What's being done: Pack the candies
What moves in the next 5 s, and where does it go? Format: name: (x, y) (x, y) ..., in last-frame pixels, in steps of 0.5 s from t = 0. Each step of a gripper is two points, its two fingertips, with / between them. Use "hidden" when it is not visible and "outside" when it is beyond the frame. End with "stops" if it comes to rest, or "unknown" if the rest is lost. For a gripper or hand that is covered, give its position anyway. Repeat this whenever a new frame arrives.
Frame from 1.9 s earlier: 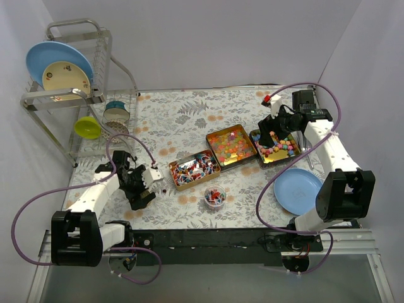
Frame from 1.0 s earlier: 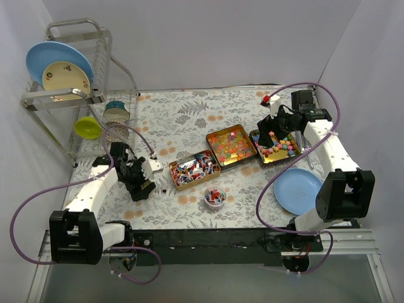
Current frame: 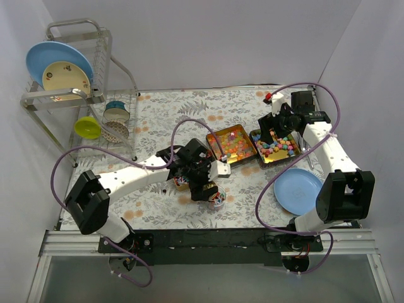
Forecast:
gold jar lid: (208, 189) (216, 192) (217, 193) (217, 194) (217, 194) (216, 194) (216, 195) (218, 196) stops
robot's left gripper: (206, 180)/(208, 200) (216, 185)/(218, 205) (216, 183)/(218, 205) (200, 178)/(208, 200) (184, 184)/(196, 186) (196, 186)/(204, 205) (200, 193)/(208, 214) (205, 192)/(212, 214) (216, 193)/(223, 214) stops
robot's right gripper: (261, 139)/(278, 128) (260, 142)/(276, 131) (261, 143)/(277, 132) (253, 144)/(264, 132) (220, 184)/(219, 178) (220, 194)/(218, 189) (215, 199)/(213, 194) (211, 200)/(210, 195) (216, 199)/(215, 195) (231, 190)/(232, 178) (234, 197)/(229, 176)

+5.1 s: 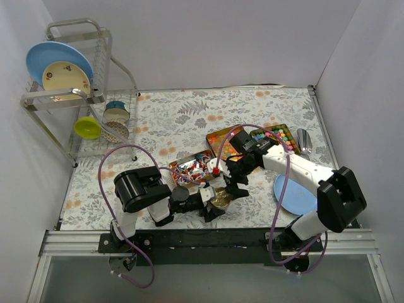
robot's right gripper: (231, 199)/(224, 179) (227, 206)/(217, 187) (239, 213)/(231, 192) (228, 200)/(223, 180) (225, 204)/(217, 185) (232, 208)/(224, 188) (239, 208)/(234, 189) (224, 200)/(217, 183) (226, 206)/(218, 189) (225, 199)/(218, 181) (221, 197)/(215, 179)

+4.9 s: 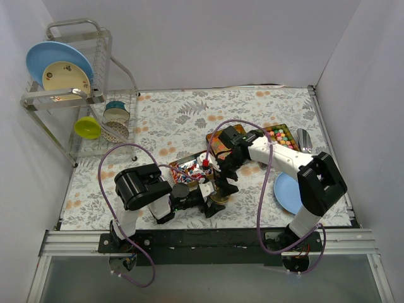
robot's right gripper: (221, 197)/(214, 179) (227, 201)/(220, 182) (239, 209)/(234, 189) (223, 192)/(217, 174) (226, 200)/(216, 183) (236, 207)/(226, 188) (243, 204)/(239, 185) (229, 202)/(220, 183) (224, 206)/(213, 187) (224, 206)/(214, 186) (222, 205)/(217, 185)

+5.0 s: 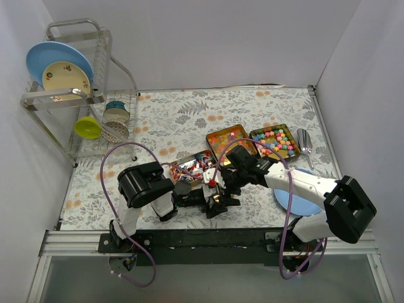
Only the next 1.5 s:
robot's left gripper: (223, 190)/(227, 209) (224, 189)/(229, 210) (216, 194)/(220, 216) (206, 191)/(210, 214)
robot's right gripper: (222, 204)/(217, 185) (221, 203)/(218, 182) (223, 199)/(222, 178) (235, 175)/(242, 155)

